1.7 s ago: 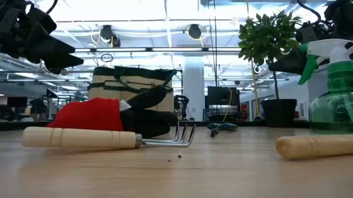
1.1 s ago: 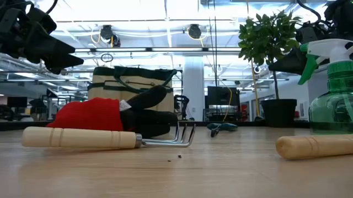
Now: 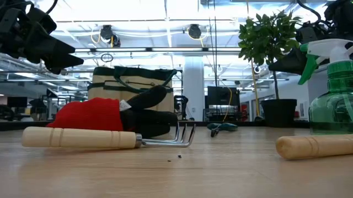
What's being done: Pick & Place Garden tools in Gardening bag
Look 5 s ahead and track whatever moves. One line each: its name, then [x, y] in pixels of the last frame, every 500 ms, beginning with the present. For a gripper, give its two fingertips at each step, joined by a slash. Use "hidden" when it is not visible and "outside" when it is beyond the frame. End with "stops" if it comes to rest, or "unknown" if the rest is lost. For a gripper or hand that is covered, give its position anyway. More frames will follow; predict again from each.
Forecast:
robot's left gripper: [83, 62]/[74, 51] [83, 62]/[74, 51] [83, 62]/[74, 51] [85, 59]/[77, 48] [87, 53]/[80, 42] [89, 44]/[78, 29] [86, 36]/[75, 14] [77, 62]/[72, 40] [77, 78]/[71, 59] [83, 94]/[81, 81] [86, 96]/[89, 80]
robot's right gripper: [269, 69]/[269, 70] [268, 66]/[269, 67] [267, 57]/[267, 57] [266, 52]/[266, 52] [266, 50]/[266, 50] stops

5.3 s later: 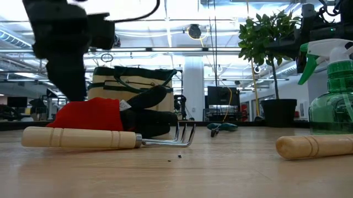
red and black gardening gloves: [116, 115] [116, 115] [119, 117] [124, 119] [126, 118] [124, 112] [133, 52] [139, 41] [142, 46] [145, 51] [145, 54]
hand rake with wooden handle: [106, 137] [106, 137] [106, 137] [106, 137] [105, 137] [100, 137] stops
robot's left gripper: [80, 110]/[83, 100] [85, 104]/[91, 98] [89, 121]/[92, 126] [92, 131]/[97, 135] [93, 130]/[95, 135] [93, 127]/[94, 127] [107, 67]/[109, 65] [135, 40]/[137, 38] [125, 56]/[127, 55] [129, 66]/[131, 65] [127, 70]/[129, 69]

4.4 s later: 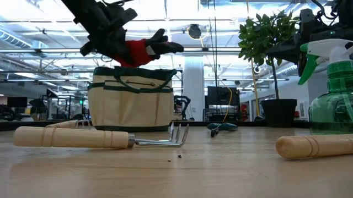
red and black gardening gloves: [145, 50] [145, 54] [145, 57] [145, 60] [143, 64] [147, 62] [144, 64] [140, 68] hidden hidden hidden
robot's left gripper: [130, 64]/[132, 63] [127, 70]/[129, 69] [123, 75]/[124, 74] [122, 76]/[125, 75] [118, 80]/[122, 79] [126, 76]/[130, 74] [120, 80]/[124, 78] [115, 82]/[119, 81] [113, 83]/[121, 80] [121, 70]/[134, 62] [131, 45]/[140, 36]

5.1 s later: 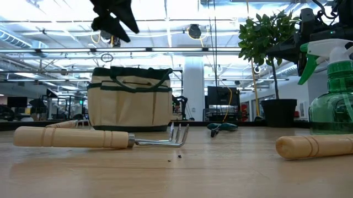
robot's left gripper: [129, 41]/[137, 33] [121, 25]/[128, 8] outside outside [98, 13]/outside [95, 11]/outside [95, 11]/outside [95, 11]/outside [94, 10]/outside [94, 10]/outside [93, 13]/outside
robot's right gripper: [266, 54]/[266, 54] [267, 48]/[267, 48] [273, 21]/[273, 22] [272, 4]/[272, 4] outside outside [223, 36]/[218, 44] [223, 30]/[218, 39] [224, 59]/[220, 65] [224, 54]/[221, 59] [242, 2]/[236, 15]

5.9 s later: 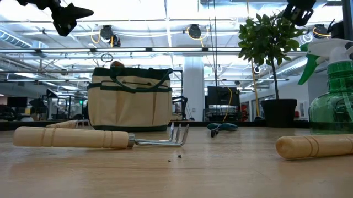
robot's right gripper: outside outside/[263, 7] outside outside outside [346, 4]/[343, 19] [321, 5]/[322, 29] [318, 3]/[317, 30] [317, 6]/[316, 32] [328, 35]/[321, 49] [323, 48]/[322, 58]

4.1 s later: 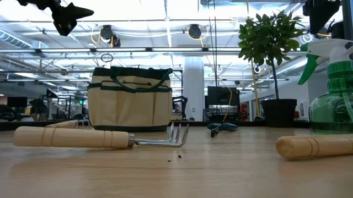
green spray bottle: [338, 92] [338, 92] [338, 92] [340, 93] [342, 93] [304, 65] [200, 13] [165, 23] [151, 40] [137, 53] [131, 57]
robot's right gripper: [317, 10]/[315, 34] [327, 36]/[321, 49] [325, 54]/[324, 63] [329, 64]/[328, 68] [328, 66]/[328, 67] [298, 43]/[298, 45] outside [178, 6]/[179, 9] [161, 9]/[162, 11] [145, 31]/[146, 33] [144, 38]/[145, 39]

